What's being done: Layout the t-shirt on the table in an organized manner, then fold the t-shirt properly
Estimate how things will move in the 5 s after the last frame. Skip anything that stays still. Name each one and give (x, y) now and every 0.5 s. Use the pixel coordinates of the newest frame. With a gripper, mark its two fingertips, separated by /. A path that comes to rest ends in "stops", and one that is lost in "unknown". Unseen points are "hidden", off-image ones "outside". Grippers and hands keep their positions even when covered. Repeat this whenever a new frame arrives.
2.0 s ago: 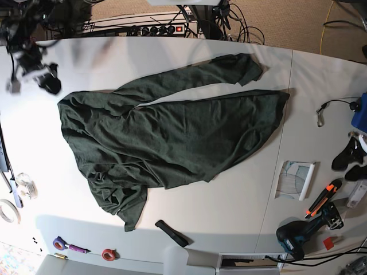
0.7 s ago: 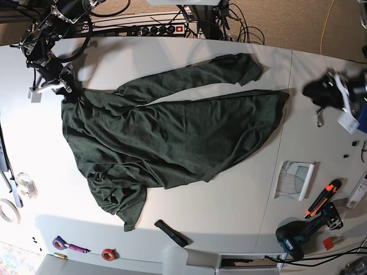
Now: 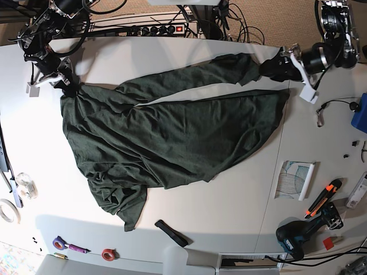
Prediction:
dark green long-sleeve shirt: (160, 132) (158, 128) (155, 125) (149, 118) (152, 116) (154, 115) (153, 115) (153, 115) (152, 115) (150, 118) (149, 123)
robot's left gripper: (274, 80)/(263, 76) (249, 75)/(238, 70) (259, 62)/(258, 61) (271, 47)/(271, 46) (264, 52)/(263, 51) (255, 62)/(254, 61) (255, 62)/(254, 61) (255, 62)/(254, 61) (255, 62)/(254, 61) (255, 110)/(254, 108) (264, 140)/(263, 139)
robot's right gripper: (81, 87)/(80, 86) (80, 86)/(80, 86) (68, 72)/(67, 71) (57, 55)/(57, 55) (38, 55)/(38, 55) (70, 55)/(66, 52) (111, 57)/(110, 55) (113, 46)/(112, 46) (102, 52)/(101, 52) (76, 63)/(75, 63) (61, 84)/(61, 84)

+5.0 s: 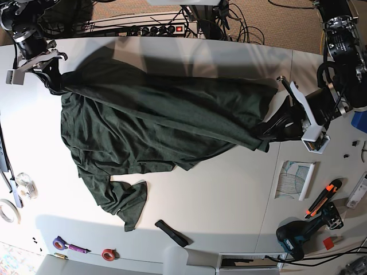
robot's left gripper: (264, 140)/(262, 139) (273, 132)/(272, 131) (272, 120)/(271, 119) (276, 125)/(265, 116) (278, 107)/(267, 99) (292, 99)/(278, 95) (275, 98)/(263, 96) (265, 105)/(252, 103) (261, 104)/(248, 101) (256, 102)/(254, 101) (256, 101)/(254, 101)
robot's right gripper: (62, 85)/(61, 84) (83, 91)/(83, 91) (74, 107)/(73, 107) (80, 101)/(67, 100) (61, 71)/(52, 65) (77, 66)/(72, 59) (79, 79)/(75, 73) (90, 89)/(84, 83) (94, 91)/(88, 87) (94, 87)/(87, 81) (85, 97)/(76, 89)

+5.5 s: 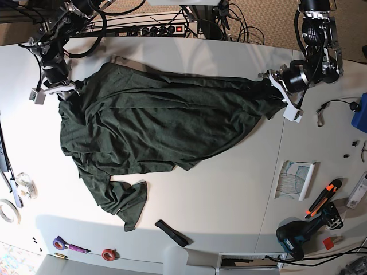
dark green long-sleeve shirt: (150, 123) (148, 131) (145, 139) (145, 156) (148, 188) (152, 219) (156, 232) (163, 217) (157, 181) (155, 156) (157, 184)
robot's left gripper: (256, 101)/(254, 101) (255, 101)/(254, 101) (251, 122)/(250, 121) (266, 200)/(265, 198) (247, 257)/(245, 256) outside outside outside (288, 218)/(288, 217) (288, 144)/(288, 144) (291, 236)/(290, 236)
robot's right gripper: (83, 103)/(73, 96) (85, 97)/(83, 97) (70, 113)/(69, 113) (48, 147)/(46, 147) (51, 203)/(49, 203) (37, 267)/(35, 266) outside (47, 226)/(45, 226) (44, 152)/(42, 152) (49, 88)/(48, 88) (41, 153)/(39, 153)

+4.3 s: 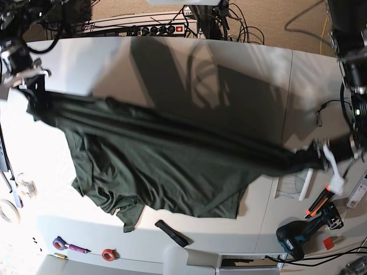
dark green long-sleeve shirt: (156, 157) (153, 155) (155, 206) (149, 238) (150, 181) (151, 127) (153, 113) (153, 113) (149, 119) stops
robot's left gripper: (291, 174)/(290, 174) (291, 174)/(290, 174) outside outside (304, 208)/(304, 207) (281, 112)/(281, 111) (278, 73)/(277, 72) (278, 72)/(277, 71) (271, 93)/(270, 93) (270, 101)/(269, 100) (268, 88)/(267, 87)
robot's right gripper: (48, 106)/(46, 106) (45, 106)/(44, 106) (33, 224)/(30, 223) outside/(15, 274) (35, 159)/(33, 159) (55, 70)/(53, 70) (49, 54)/(47, 54) (51, 56)/(49, 55) (50, 74)/(49, 73) (62, 79)/(60, 79) (54, 67)/(52, 67)

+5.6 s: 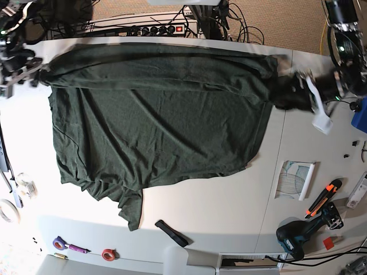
robot's left gripper: (279, 110)/(272, 104) (275, 153)/(267, 147) (210, 144)/(201, 134) (212, 143)/(203, 133) (216, 156)/(206, 147) (247, 180)/(236, 179) (255, 183)/(244, 181) (249, 177)/(238, 175) (248, 175)/(236, 172) (239, 172)/(239, 171) (234, 187)/(233, 187)
robot's right gripper: (39, 80)/(27, 78) (30, 115)/(19, 111) (36, 138)/(26, 131) (62, 158)/(54, 150) (84, 160)/(81, 158) (85, 156)/(84, 156) stops

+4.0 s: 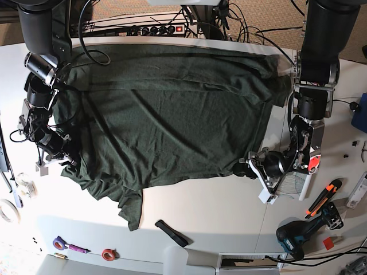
dark green long-sleeve shirt: (151, 115) (152, 115) (153, 116) (157, 117) (161, 115) (161, 106) (159, 100) stops
robot's left gripper: (248, 175)/(236, 172) (239, 172)/(239, 171) (234, 187)/(233, 187) (243, 191)/(243, 191) (247, 184)/(247, 184) (261, 166)/(260, 166) (258, 138)/(258, 138) (261, 140)/(255, 138) (310, 215)/(304, 212) stops
robot's right gripper: (85, 155)/(84, 155) (85, 155)/(84, 155) (85, 155)/(84, 155) (85, 156)/(84, 156) (71, 152)/(70, 152) (49, 131)/(49, 131) (53, 110)/(52, 110) (56, 108)/(46, 107) (32, 158)/(22, 156) (79, 160)/(70, 157) (85, 156)/(85, 155)

